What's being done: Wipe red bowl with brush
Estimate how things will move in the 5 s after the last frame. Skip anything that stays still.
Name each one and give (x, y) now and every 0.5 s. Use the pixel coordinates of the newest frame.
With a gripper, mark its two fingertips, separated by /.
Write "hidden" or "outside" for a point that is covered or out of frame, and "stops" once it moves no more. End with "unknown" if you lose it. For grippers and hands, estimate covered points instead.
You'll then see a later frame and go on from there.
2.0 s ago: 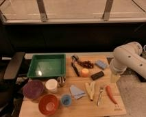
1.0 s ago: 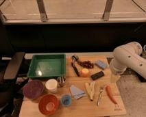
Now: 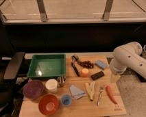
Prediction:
robot's right gripper: (111, 83)/(108, 69) (111, 82)/(108, 68) (98, 77)/(97, 65) (87, 75)/(89, 63) (84, 74)/(86, 64) (80, 73)/(84, 63) (74, 73)/(78, 63) (75, 73)/(78, 63) (78, 72)/(82, 64) (76, 72)/(80, 64) (74, 74)/(78, 67)

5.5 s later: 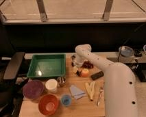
dish brush with black handle: (75, 65) (72, 67) (80, 63) (83, 57) (81, 56) (73, 61) (65, 66) (64, 67) (58, 75) (54, 87) (54, 96)
orange round fruit: (85, 73) (86, 72) (91, 70) (92, 71) (92, 71) (92, 71) (92, 71) (92, 71) (92, 71) (92, 71) hidden
robot's right gripper: (74, 73)/(76, 70) (75, 72)/(75, 71) (81, 66)/(81, 66) (86, 61)/(87, 60) (85, 60)/(85, 59) (76, 64)/(76, 63) (72, 69)/(72, 68) (72, 69)/(72, 68) (68, 74)/(68, 73) (67, 86)/(66, 85) (66, 94)/(66, 93)

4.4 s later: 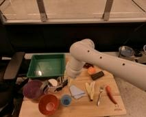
dish brush with black handle: (54, 86) (54, 94) (53, 99) (53, 101) (54, 102) (53, 101) (53, 101) (55, 102) (55, 97) (53, 99) (55, 101)
robot's right gripper: (67, 84)/(67, 83) (66, 94)/(66, 93) (66, 94)/(66, 93) (64, 97)/(64, 96) (65, 98)/(65, 97) (66, 96)/(66, 95) (64, 96)/(64, 95) (66, 99)/(65, 98) (67, 93)/(66, 93) (64, 94)/(63, 93) (65, 98)/(64, 98)

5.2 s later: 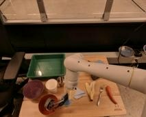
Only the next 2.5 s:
dish brush with black handle: (57, 102) (54, 97) (51, 99) (55, 102) (57, 96) (53, 100)
robot's right gripper: (68, 98)/(67, 97) (66, 92)/(66, 91) (60, 94)/(60, 93) (66, 98)/(65, 97) (68, 92)/(67, 91) (61, 93)/(60, 92)

